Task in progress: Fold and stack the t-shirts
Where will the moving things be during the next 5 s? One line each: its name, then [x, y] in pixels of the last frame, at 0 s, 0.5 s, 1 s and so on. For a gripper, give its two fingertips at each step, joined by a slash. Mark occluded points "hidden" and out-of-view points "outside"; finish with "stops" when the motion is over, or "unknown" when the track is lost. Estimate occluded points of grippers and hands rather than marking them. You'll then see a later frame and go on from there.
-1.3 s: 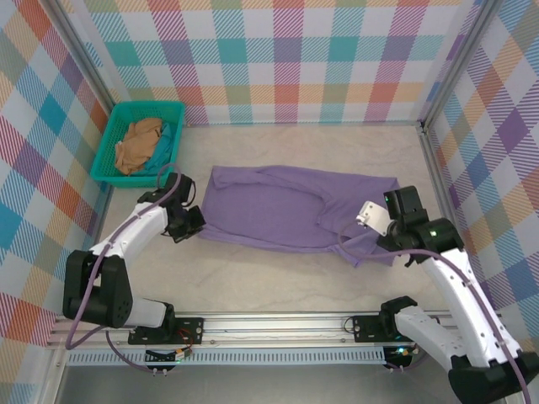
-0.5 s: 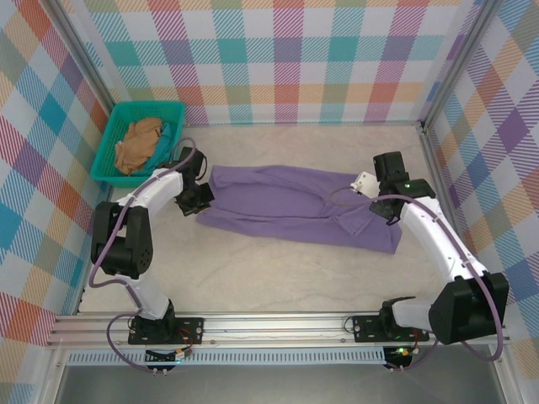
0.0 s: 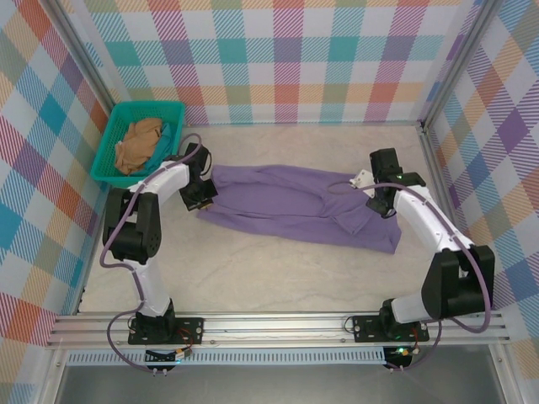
purple t-shirt: [302, 207] [302, 207] [302, 207] [302, 207] [302, 207] [302, 207] [302, 207] [302, 207] [302, 207] [302, 207] [298, 197]
robot's left gripper: [206, 205]/[206, 205] [201, 207]/[209, 204] [192, 208]/[214, 198] [181, 195]/[208, 182] [176, 197]/[204, 184] [174, 199]/[202, 186] [172, 201]/[201, 188] [173, 203]/[200, 190] [218, 194]/[221, 194] [229, 204]/[231, 204] [226, 215]/[227, 214]
robot's right gripper: [385, 198]/[385, 198] [376, 194]/[376, 194] [362, 185]/[370, 181] [362, 200]/[372, 201] [345, 221]/[355, 227] [345, 210]/[352, 213] [336, 192]/[339, 193] [322, 185]/[329, 189] [348, 184]/[356, 189] [367, 217]/[373, 223] [361, 199]/[366, 203]

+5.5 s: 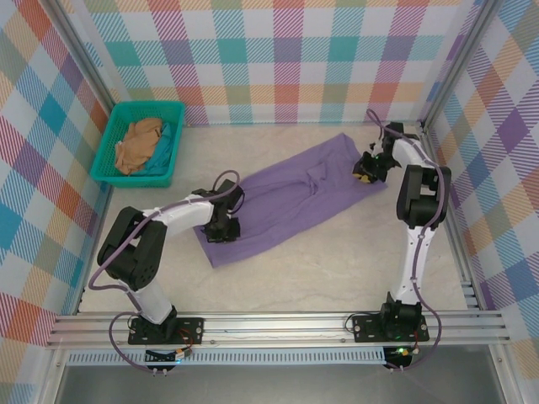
robot's left gripper: [226, 239]/[229, 239] [206, 201]/[216, 199] [208, 211]/[213, 210] [211, 227]/[215, 226] [236, 251]/[242, 250] [258, 266]/[264, 266] [249, 271]/[262, 270] [231, 252]/[248, 251] [189, 253]/[205, 248] [182, 259]/[197, 253] [182, 260]/[197, 253]
robot's right gripper: [355, 175]/[360, 178] [355, 166]/[359, 168] [329, 203]/[329, 203] [323, 187]/[323, 188] [314, 173]/[314, 173] [312, 174]/[312, 174] [309, 174]/[309, 174] [313, 167]/[319, 169] [276, 255]/[282, 253] [245, 286]/[251, 283] [246, 287]/[253, 283]

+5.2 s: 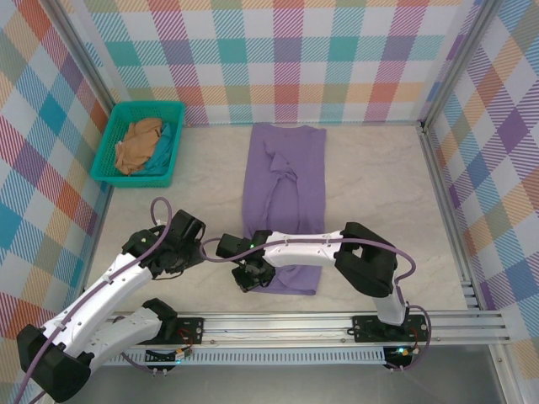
robot's left gripper: [182, 260]/[197, 253] [181, 260]/[197, 254] [182, 260]/[197, 254] [182, 261]/[198, 255] [183, 262]/[199, 256] [185, 263]/[201, 257] [194, 267]/[216, 261] [211, 241]/[242, 238] [215, 223]/[246, 221] [209, 216]/[240, 216] [212, 203]/[243, 209]
robot's right gripper: [247, 286]/[254, 283] [249, 286]/[253, 284] [252, 284]/[252, 284] [268, 277]/[268, 277] [286, 280]/[286, 280] [289, 284]/[290, 284] [294, 274]/[306, 275] [320, 257]/[336, 239] [323, 295]/[320, 271] [314, 296]/[312, 275] [312, 295]/[313, 284]

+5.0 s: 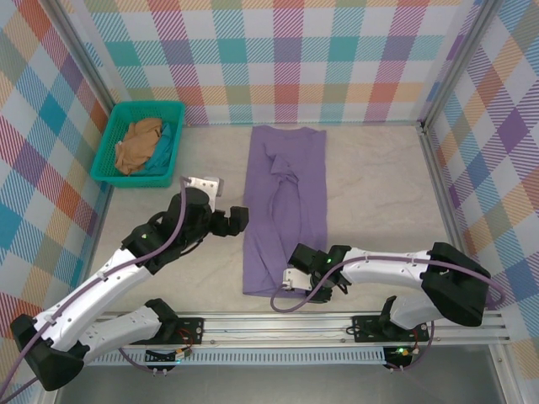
purple t-shirt: [286, 212] [286, 214] [286, 215] [286, 215] [286, 215] [286, 215] [286, 209] [285, 200] [284, 194] [285, 189] [284, 184]
robot's left gripper: [212, 204]/[243, 209] [236, 199]/[249, 217] [228, 268]/[227, 277] [247, 288]/[245, 297] [250, 288]/[247, 301] [250, 291]/[250, 291] [250, 284]/[250, 284] [249, 265]/[249, 265] [248, 232]/[248, 232] [254, 200]/[254, 200] [254, 185]/[254, 185]
robot's right gripper: [312, 295]/[313, 284] [312, 290]/[312, 290] [311, 289]/[311, 289] [310, 287]/[310, 286] [310, 286]/[310, 285] [310, 285]/[310, 285] [310, 278]/[310, 277] [310, 260]/[310, 260] [318, 234]/[318, 234] [318, 208]/[319, 207] [313, 193]/[313, 193]

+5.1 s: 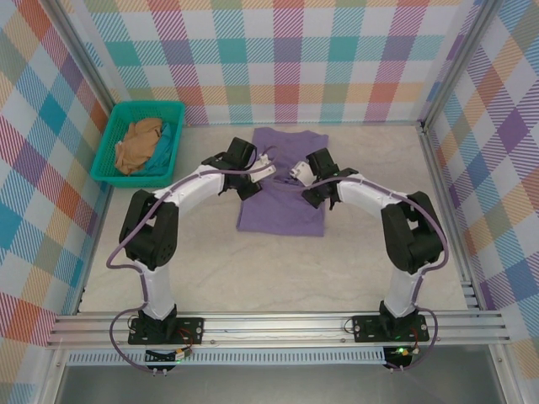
robot's left gripper: [253, 184]/[253, 184] [247, 170]/[255, 179] [200, 129]/[226, 138] [192, 136]/[220, 150] [207, 165]/[229, 176] [200, 166]/[222, 173] [197, 164]/[217, 168] [204, 120]/[230, 138] [235, 193]/[243, 217] [243, 207]/[245, 230] [250, 207]/[251, 224]
robot's right gripper: [312, 191]/[312, 191] [308, 186]/[319, 176] [331, 148]/[350, 138] [321, 193]/[344, 174] [312, 234]/[323, 211] [314, 247]/[320, 226] [312, 237]/[315, 227] [311, 221]/[311, 221] stops

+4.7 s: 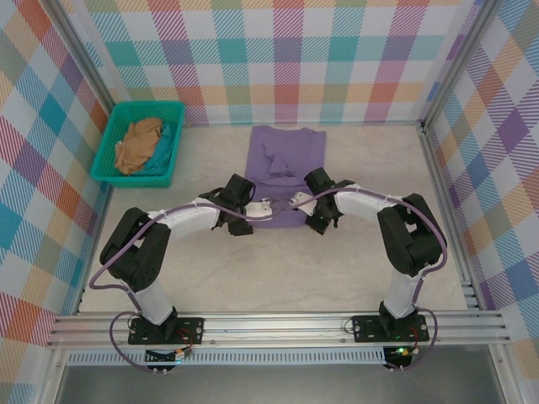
purple t-shirt: [283, 178] [286, 177] [290, 177] [283, 192] [279, 201] [278, 197] [275, 195] [276, 191] stops
robot's left gripper: [246, 204]/[248, 226] [252, 206]/[254, 219] [253, 214]/[253, 214] [256, 225]/[256, 226] [250, 232]/[250, 233] [243, 213]/[244, 214] [242, 185]/[243, 185] [246, 171]/[248, 174] [243, 158]/[254, 169] [231, 149]/[240, 153] [232, 178]/[242, 180]
robot's right gripper: [314, 223]/[314, 223] [315, 224]/[315, 223] [315, 222]/[315, 222] [321, 234]/[321, 234] [324, 236]/[324, 236] [315, 211]/[315, 211] [310, 181]/[310, 181] [308, 176]/[308, 175] [309, 178]/[318, 173] [311, 175]/[328, 171] [309, 196]/[324, 198]

